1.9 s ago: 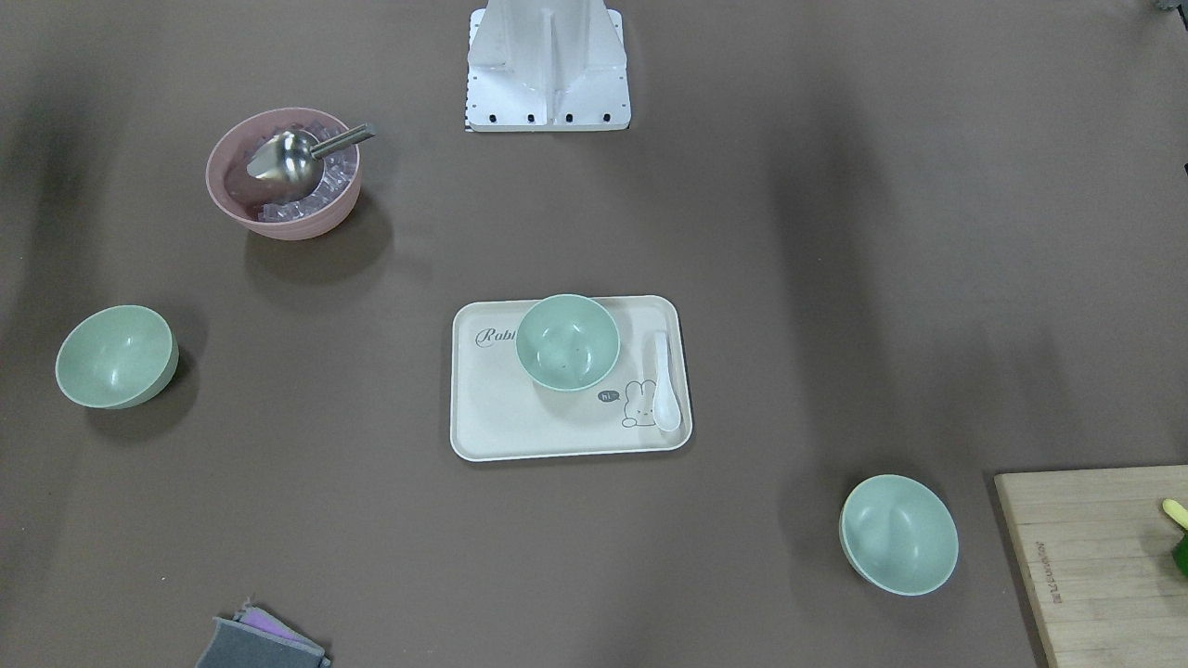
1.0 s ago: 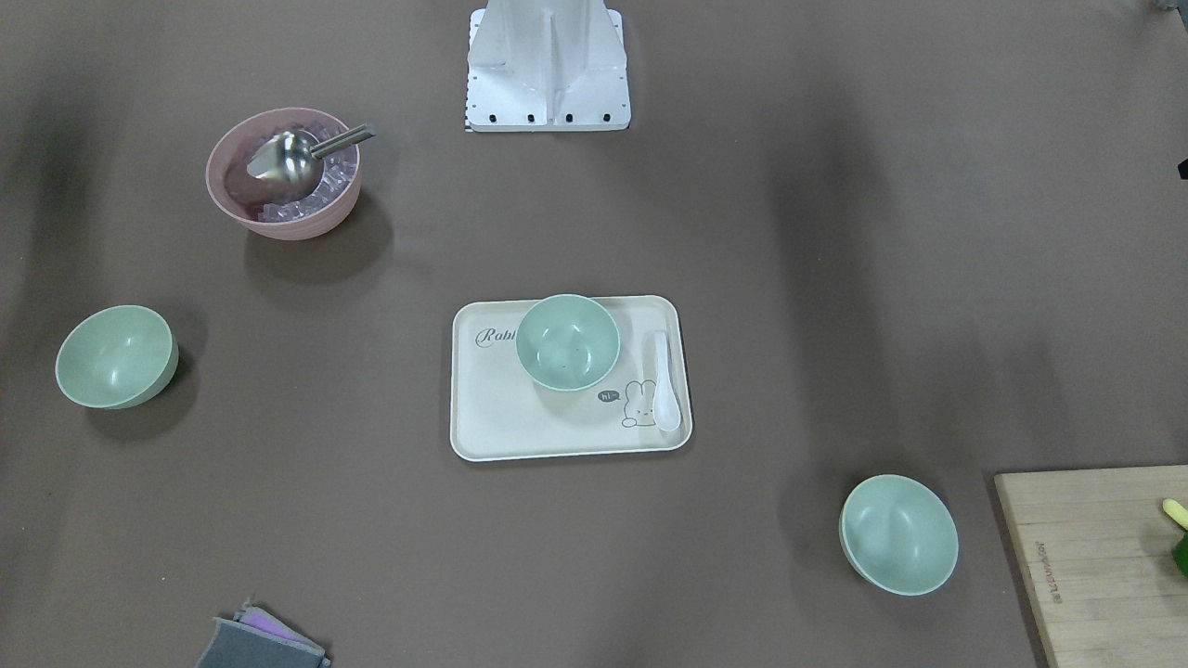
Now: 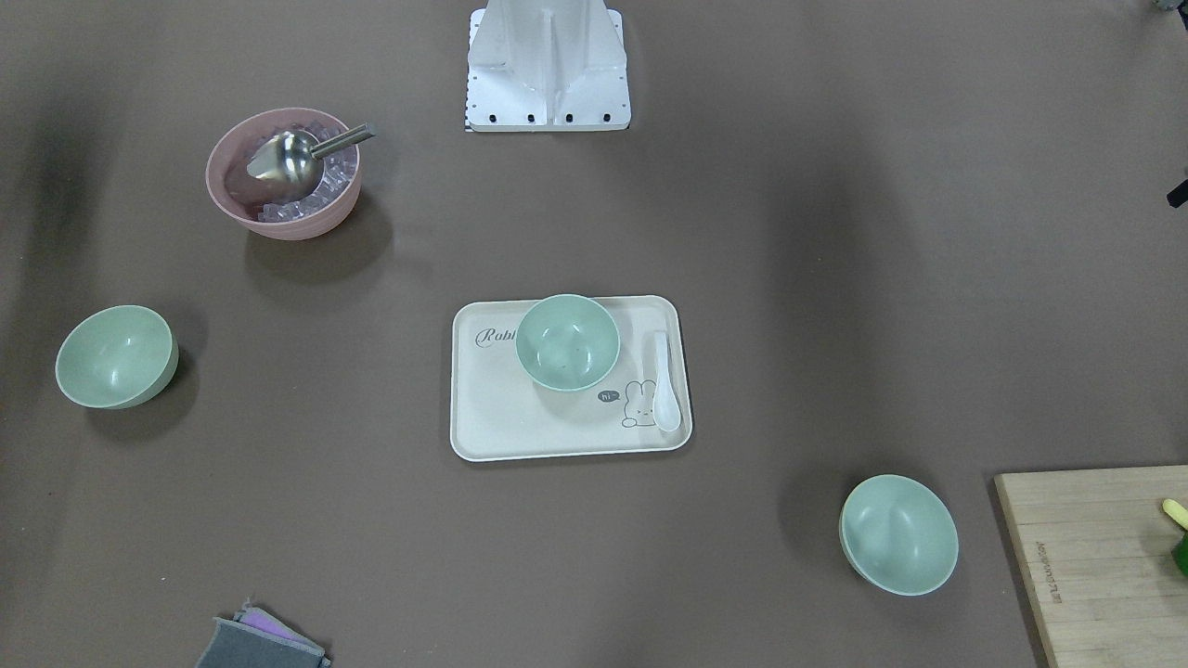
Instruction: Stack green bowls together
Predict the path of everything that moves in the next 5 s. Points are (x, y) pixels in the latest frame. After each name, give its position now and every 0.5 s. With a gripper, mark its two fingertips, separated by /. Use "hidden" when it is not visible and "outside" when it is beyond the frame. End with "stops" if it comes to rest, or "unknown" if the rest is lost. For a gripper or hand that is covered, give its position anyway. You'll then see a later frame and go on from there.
green bowl: (898, 534) (898, 534) (898, 534) (898, 534) (898, 534) (900, 530) (823, 481) (734, 425) (644, 369) (584, 347) (573, 343)
robot's left gripper: outside/(1168, 206) (1180, 309)/(1110, 272) (1081, 445)/(1010, 430) (1028, 509)/(959, 501) (987, 522)/(928, 516) (961, 521)/(924, 517) (932, 523)/(927, 522) (847, 473)/(843, 472) (701, 380)/(697, 380) (636, 354)/(632, 354) (622, 349)/(618, 349)

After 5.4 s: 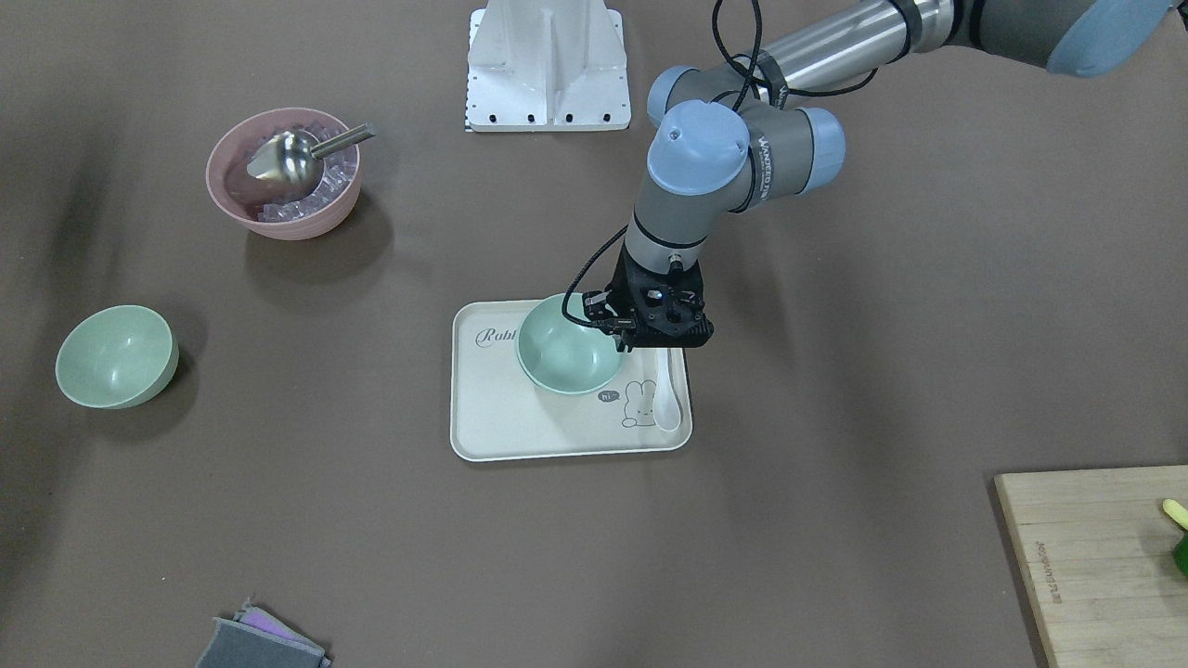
robot's left gripper: (624, 350)/(620, 350) (618, 345)/(615, 345) (614, 341)/(611, 341) (615, 342)/(611, 341) (617, 342)/(610, 342) (631, 343)/(593, 341) (733, 340)/(662, 330) (1016, 327)/(931, 306) outside outside outside
robot's right gripper: outside outside outside outside outside outside outside outside (12, 344)/outside (72, 360)/outside (80, 348)/(6, 355)

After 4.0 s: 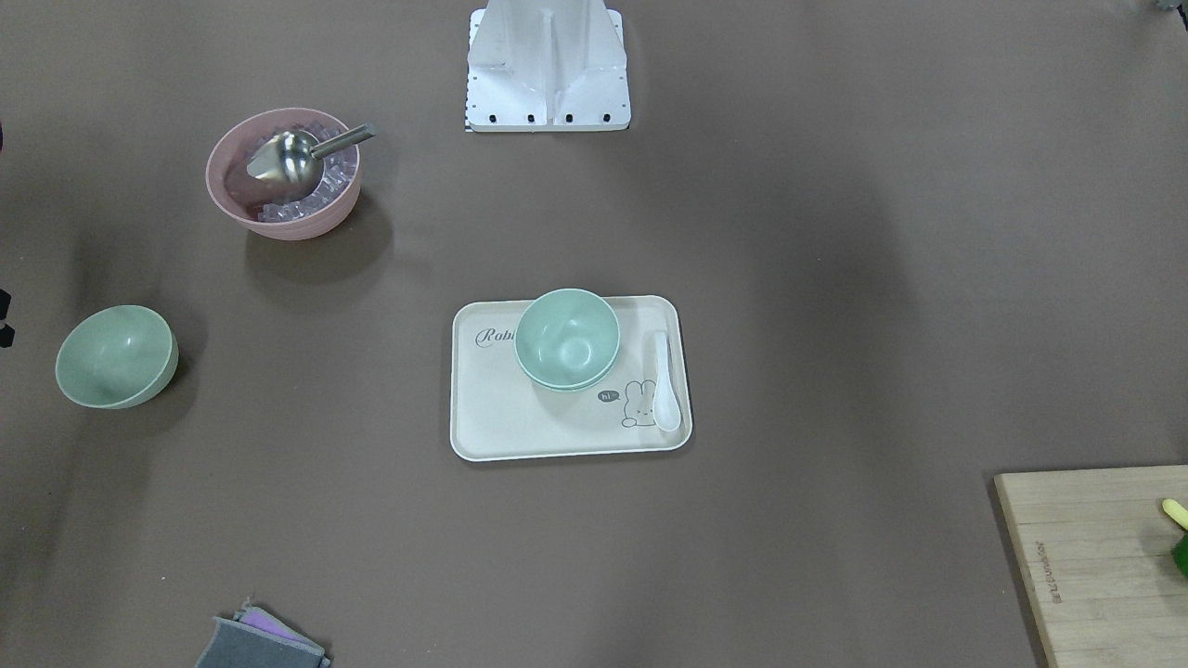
green bowl: (117, 356) (117, 356) (117, 356) (117, 356) (117, 356) (132, 362) (153, 371) (173, 379) (303, 349) (435, 317) (482, 318)
robot's right gripper: (12, 344)/outside (72, 360)/outside (80, 348)/(6, 355) (95, 350)/(45, 354) (89, 357)/(51, 359) (82, 360)/(69, 361) (81, 360)/(77, 361) (111, 385)/(107, 386) (266, 358)/(262, 358) (392, 312)/(388, 312) (482, 313)/(479, 312)

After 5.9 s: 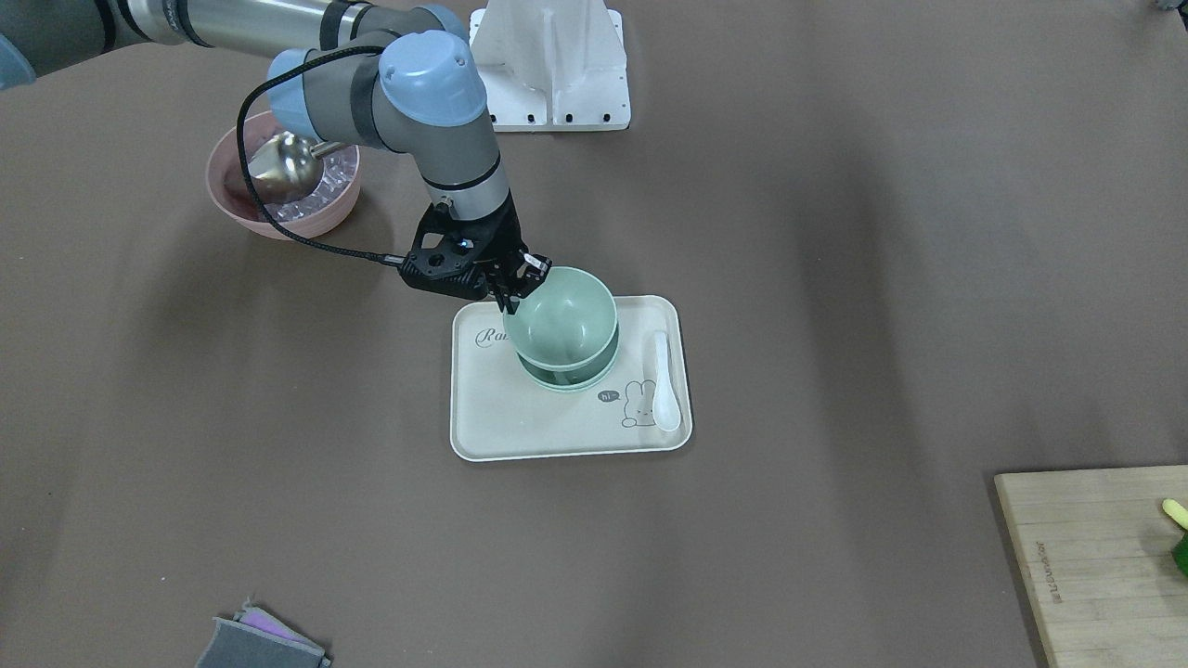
robot's right gripper: (514, 313)/(510, 313) (516, 321)/(513, 320) (516, 324)/(513, 324) (518, 324)/(515, 323) (518, 325)/(515, 324) (519, 330)/(516, 330) (521, 331)/(517, 331) (540, 330)/(497, 324) (504, 343)/(436, 334) (349, 371)/(273, 367) (97, 346)/(8, 353)

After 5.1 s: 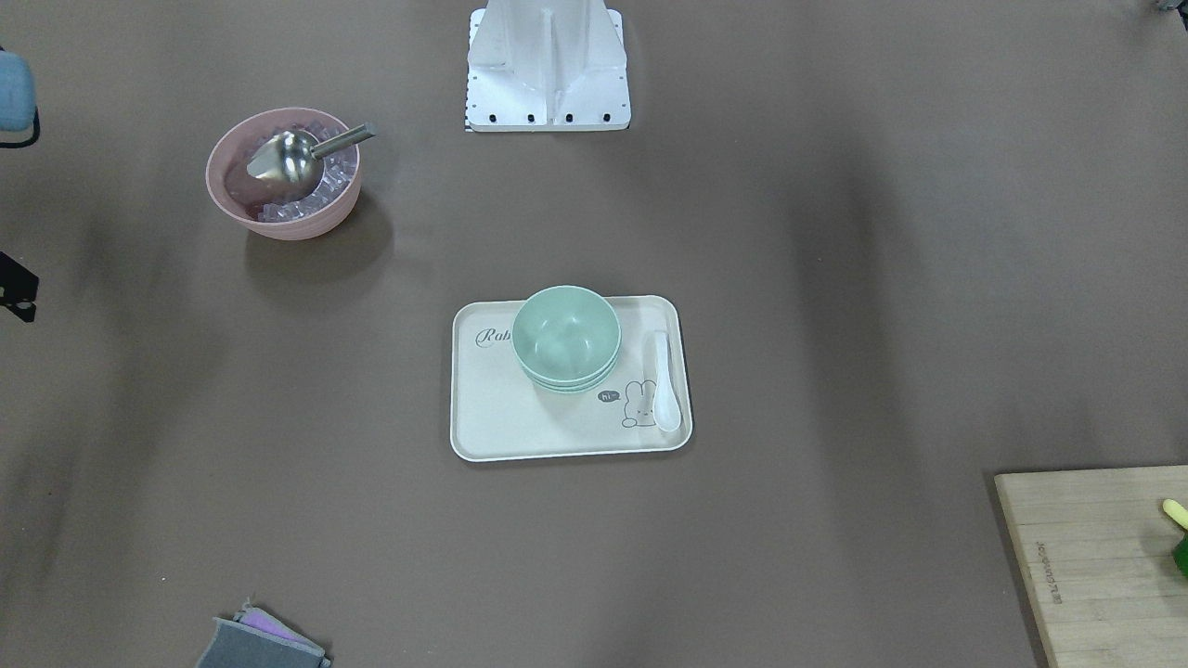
robot's right gripper: (35, 318)/outside outside outside outside outside outside stops

